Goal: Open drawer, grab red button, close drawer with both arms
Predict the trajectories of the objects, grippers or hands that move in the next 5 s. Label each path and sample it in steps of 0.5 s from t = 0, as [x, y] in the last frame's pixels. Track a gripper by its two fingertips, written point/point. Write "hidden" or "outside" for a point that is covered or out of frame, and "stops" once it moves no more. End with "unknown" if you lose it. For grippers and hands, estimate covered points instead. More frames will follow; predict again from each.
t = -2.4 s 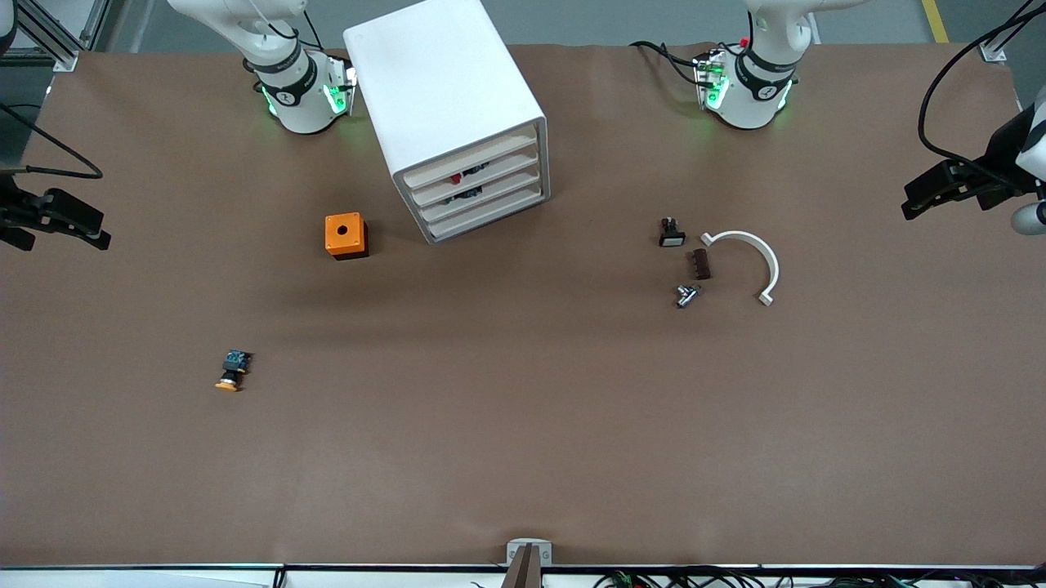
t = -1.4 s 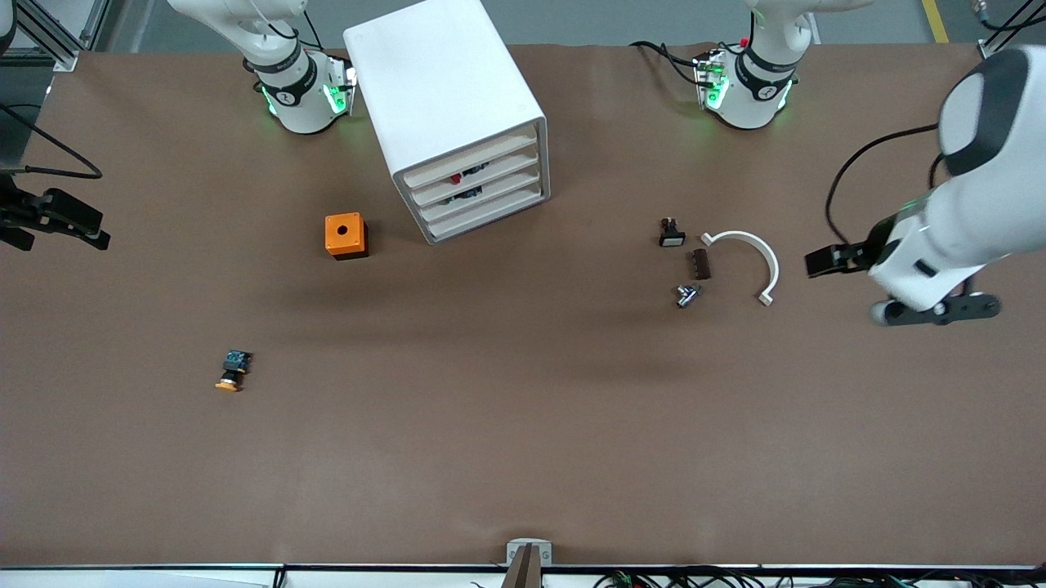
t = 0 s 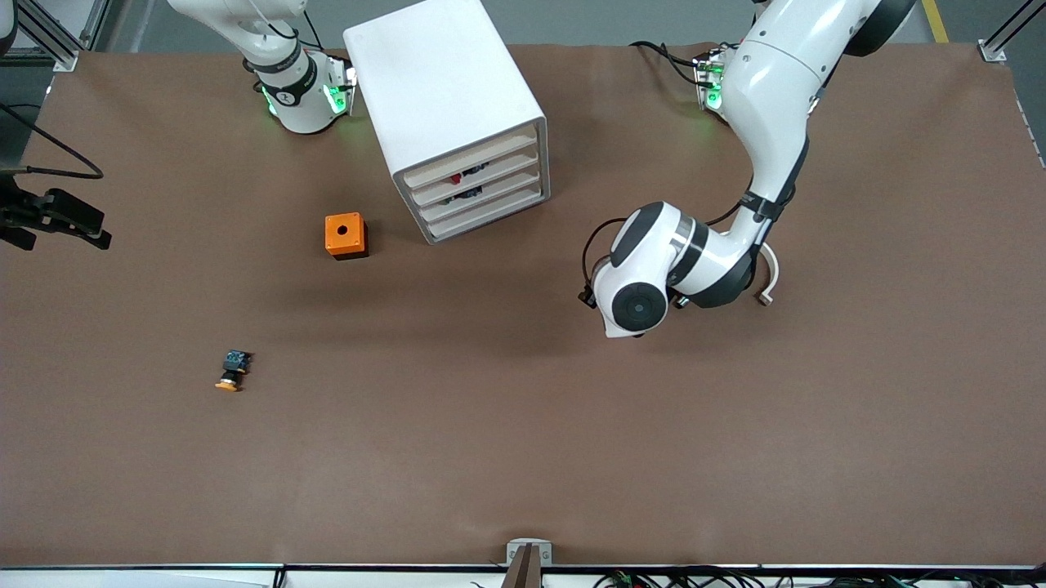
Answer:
white drawer: [451, 124] [451, 124] [451, 124] [451, 124] [451, 124] [458, 141] [480, 196] [489, 215] stops
red push button with black body: [466, 172] [466, 172] [466, 172] [466, 172] [466, 172] [472, 186] [494, 233] [501, 251] stops
robot's left gripper: [588, 280]/[614, 244] [559, 248]/[569, 207] [538, 225]/[533, 194] [518, 190]/[513, 169] [506, 172]/[502, 159] [504, 175]/[503, 170] [531, 240]/[530, 235] [538, 262]/[536, 255] [563, 300]/[556, 266] [659, 343]/[657, 295] [715, 351]/[729, 300]
robot's right gripper: [37, 244]/[106, 243] [37, 244]/[106, 243] [38, 244]/[107, 243] [39, 244]/[108, 243] [44, 245]/[112, 244] [46, 246]/[115, 244] [47, 246]/[116, 244] [62, 243]/[129, 242] [139, 241]/[201, 250] [206, 233]/[260, 253] [259, 234]/[307, 260]

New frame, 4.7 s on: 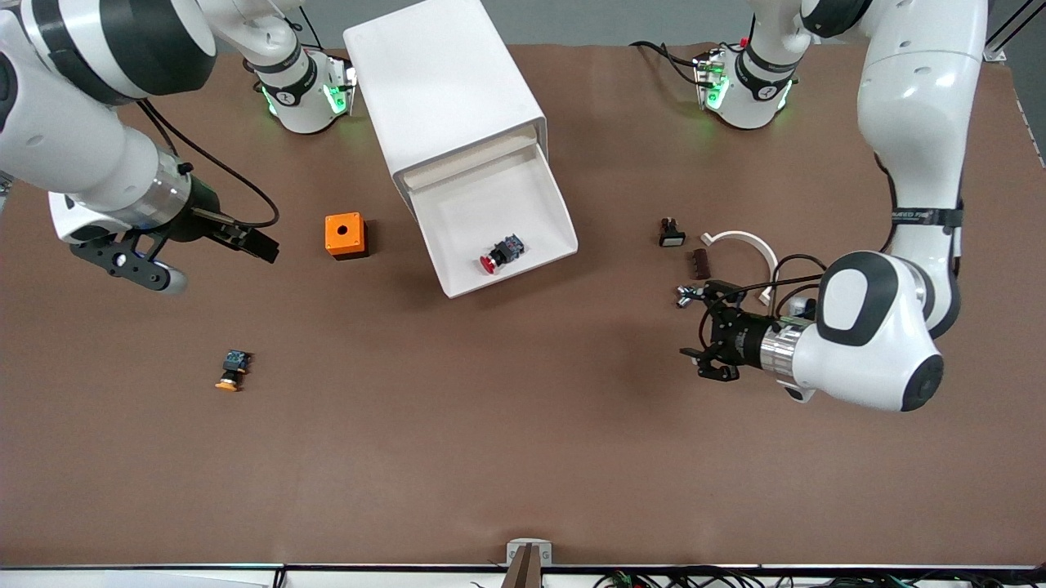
red push button with black body: [502, 253] [502, 253] [502, 253] [502, 253] [502, 253] [502, 253] [478, 267] [423, 298] [340, 339] [270, 368] [270, 381]
robot's left gripper: [685, 348]/[689, 297] [730, 354]/[748, 305] [735, 354]/[767, 315] [732, 350]/[775, 321] [696, 346]/[743, 325] [677, 346]/[726, 328] [649, 331]/[698, 316] [614, 317]/[665, 307] [558, 308]/[606, 298] [519, 304]/[563, 293] [500, 269]/[543, 255]
robot's right gripper: [221, 233]/[274, 255] [292, 234]/[337, 263] [395, 237]/[435, 268] [470, 240]/[505, 270] [481, 235]/[515, 263] [487, 237]/[513, 258] [495, 244]/[511, 256] [455, 270]/[473, 282] [334, 325]/[354, 333] [262, 358]/[283, 361] [261, 375]/[280, 376]

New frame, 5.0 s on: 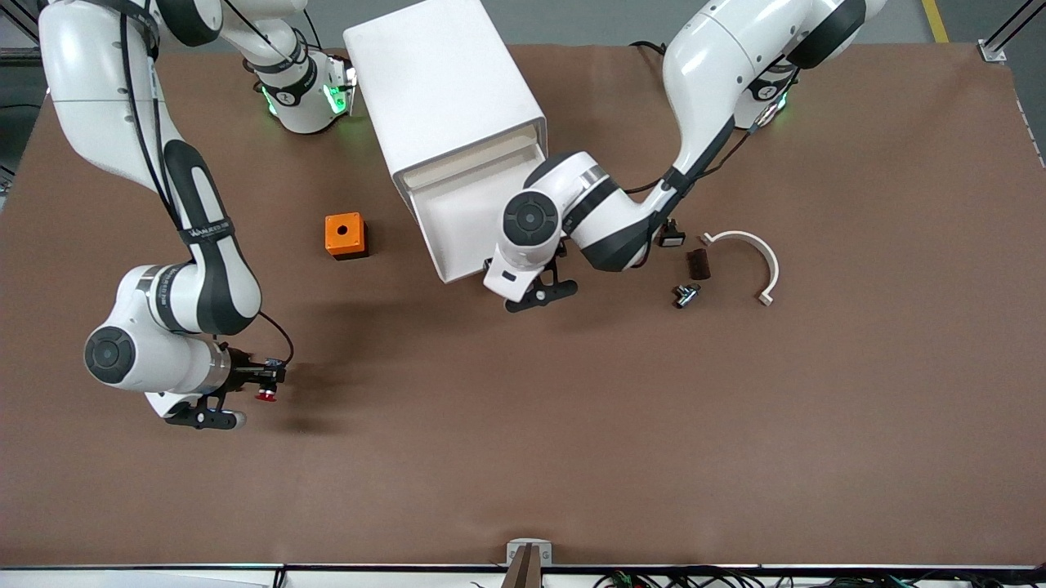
white drawer: [484, 203] [466, 159] [451, 124] stops
robot's left gripper: [501, 270]/[543, 257] [481, 225]/[523, 211] [468, 203]/[509, 190] [529, 288]/[572, 266] [673, 333]/[725, 309] [794, 310]/[854, 289] [851, 260]/[919, 245] [883, 220]/[951, 209] [880, 218]/[948, 207] [876, 224]/[943, 214] [876, 226]/[943, 215]
robot's right gripper: [261, 374]/[280, 376] [270, 376]/[288, 378] [253, 379]/[287, 383] [202, 381]/[248, 382] [131, 332]/[183, 328] [77, 283]/[136, 280] [71, 269]/[131, 272] [71, 266]/[131, 269] [67, 264]/[128, 267] [58, 263]/[123, 267] [56, 261]/[121, 264]

